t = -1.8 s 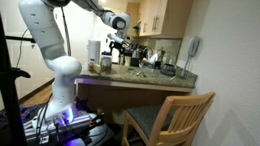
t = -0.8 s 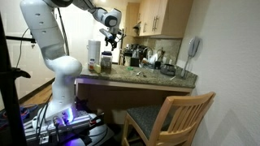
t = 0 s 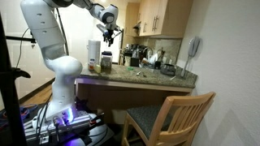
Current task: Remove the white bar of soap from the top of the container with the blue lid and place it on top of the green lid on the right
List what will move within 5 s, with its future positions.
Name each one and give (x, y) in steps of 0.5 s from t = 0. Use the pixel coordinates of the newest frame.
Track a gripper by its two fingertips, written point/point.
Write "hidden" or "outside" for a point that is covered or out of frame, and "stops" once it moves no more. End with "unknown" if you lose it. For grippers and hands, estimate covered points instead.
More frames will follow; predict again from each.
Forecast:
gripper: (110, 46)/(105, 42) (110, 47)/(105, 43) (110, 47)/(105, 44) (110, 49)/(106, 45) (110, 51)/(106, 47) (110, 52)/(106, 49) (110, 53)/(107, 50) (110, 51)/(108, 50) (110, 50)/(110, 50) (112, 50)/(109, 49) (115, 47)/(109, 46)

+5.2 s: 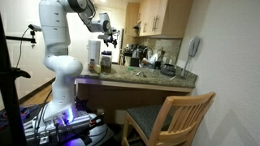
white bar of soap: (108, 52) (108, 52) (108, 52) (109, 52) (110, 51) (115, 47) (119, 49) (126, 57) (129, 60) (130, 63) (131, 66)
gripper: (115, 47)/(108, 47) (113, 49)/(107, 48) (113, 51)/(107, 50) (112, 53)/(108, 51) (112, 52)/(109, 51) (117, 46)/(115, 45) (120, 48)/(117, 47) (128, 58)/(127, 56) (130, 60)/(128, 59) (131, 65)/(129, 64) (131, 66)/(130, 64)

